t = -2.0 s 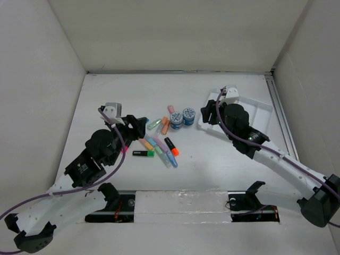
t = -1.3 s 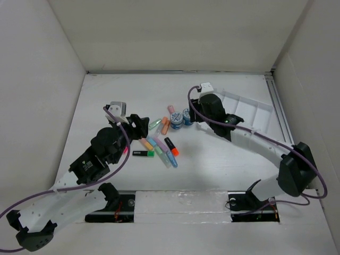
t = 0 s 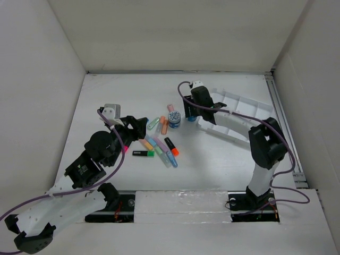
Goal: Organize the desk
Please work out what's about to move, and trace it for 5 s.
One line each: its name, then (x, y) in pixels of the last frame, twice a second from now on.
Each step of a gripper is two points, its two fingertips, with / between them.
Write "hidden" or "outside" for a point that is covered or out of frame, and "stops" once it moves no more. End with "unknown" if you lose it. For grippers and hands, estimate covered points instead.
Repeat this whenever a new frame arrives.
blue jar with patterned lid: (191, 114) (216, 94) (216, 95) (217, 95) (218, 95) (218, 95) (218, 95) (218, 95) hidden (218, 95) (218, 95)
blue jar with patterned lid: (174, 119) (174, 119) (174, 119) (174, 119) (174, 119) (174, 119) (185, 114) (214, 101) (211, 110) stops
robot's right gripper: (187, 110)/(199, 107) (213, 89)/(226, 90) (213, 90)/(225, 91) (212, 88)/(226, 90) (192, 95)/(198, 95) (168, 117)/(184, 111) (178, 111)/(190, 108) (209, 99)/(221, 100) (201, 97)/(206, 97) (170, 107)/(179, 105) (168, 109)/(176, 107)

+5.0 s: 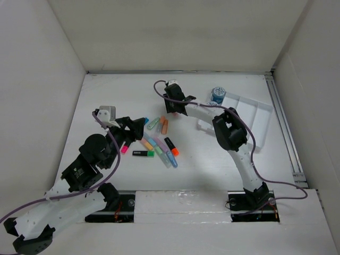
small pink translucent cutter: (172, 109) hidden (225, 82) (226, 102) (224, 108) stops
small blue translucent cutter: (172, 159) (172, 159) (172, 159) (172, 159) (172, 159) (172, 159) hidden (174, 151) (219, 116) (226, 113) (227, 115)
robot's right gripper: (169, 108)/(175, 106) (171, 111)/(175, 110) (221, 84)/(225, 85) (227, 104)/(232, 106) (223, 100)/(223, 100) (172, 153)/(180, 149) (171, 165)/(178, 160) (176, 158)/(180, 156) (219, 116)/(223, 117) (223, 112)/(226, 114) (203, 108)/(203, 108)

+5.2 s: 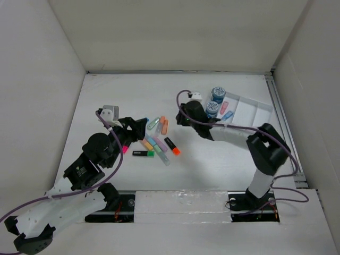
small orange translucent cutter: (165, 127) hidden hidden hidden (223, 113) (227, 123) (227, 124) hidden (227, 124) stops
robot's left gripper: (133, 117)/(145, 118) (133, 117)/(144, 118) (133, 117)/(144, 118) (133, 117)/(144, 118) (134, 117)/(146, 119) (134, 117)/(146, 119) (125, 117)/(136, 117) stops
robot's right gripper: (178, 116)/(184, 116) (161, 128)/(169, 127) (168, 126)/(173, 125) (180, 117)/(185, 117) (223, 113)/(227, 114) (217, 111)/(219, 112) (154, 123)/(157, 123) (146, 127)/(152, 126) (145, 123)/(155, 121) (148, 121)/(156, 120) (152, 120)/(161, 119)

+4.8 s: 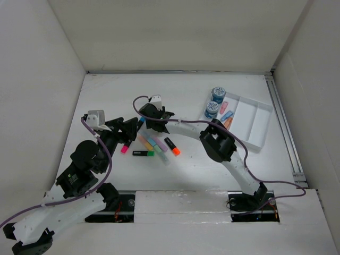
clear highlighter with orange cap: (164, 126) (164, 126) (164, 126) (164, 126) (164, 126) (164, 126) (172, 117) (180, 108) (236, 106) hidden (235, 123)
robot's right gripper: (152, 121)/(162, 120) (153, 118)/(157, 118) (165, 108)/(169, 108) (217, 113)/(221, 115) (221, 115)/(230, 121) (171, 127)/(180, 127) (159, 126)/(169, 124) (165, 123)/(169, 122) (233, 104)/(237, 106) (240, 115)/(247, 122) (194, 121)/(194, 121)

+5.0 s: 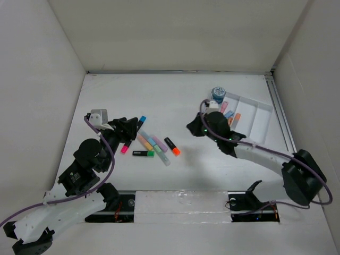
clear highlighter with green cap: (162, 155) (162, 155) (191, 134) (221, 112) (236, 119) (239, 123) stops
robot's right gripper: (188, 124)/(189, 124) (155, 154)/(163, 149) (159, 154)/(163, 152) (216, 109)/(219, 110) (241, 115)/(245, 120) (205, 113)/(205, 113) (155, 132)/(161, 129) (156, 138)/(163, 135) (157, 138)/(159, 137) (193, 109)/(195, 110) (244, 112)/(246, 114)

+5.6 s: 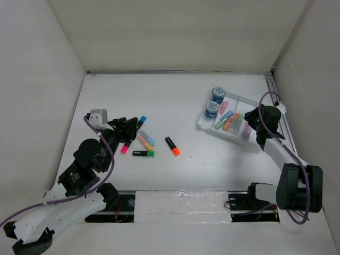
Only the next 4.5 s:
pastel blue highlighter: (147, 138) (147, 138) (147, 138) (147, 138) hidden hidden hidden (244, 123) stops
robot's left gripper: (128, 117)/(136, 117) (127, 117)/(135, 117) (126, 117)/(134, 117) (126, 117)/(134, 117) (126, 117)/(134, 117) (126, 117)/(134, 117) (126, 117)/(134, 117) (125, 117)/(133, 117) (109, 118)/(118, 115) (111, 118)/(120, 115)
robot's right gripper: (247, 113)/(252, 118) (176, 121)/(181, 121) (147, 137)/(154, 134) (146, 139)/(153, 136) (155, 136)/(158, 135) (235, 111)/(237, 112) (243, 117)/(247, 123) (194, 114)/(194, 114) (141, 146)/(151, 141) (146, 141)/(149, 139)

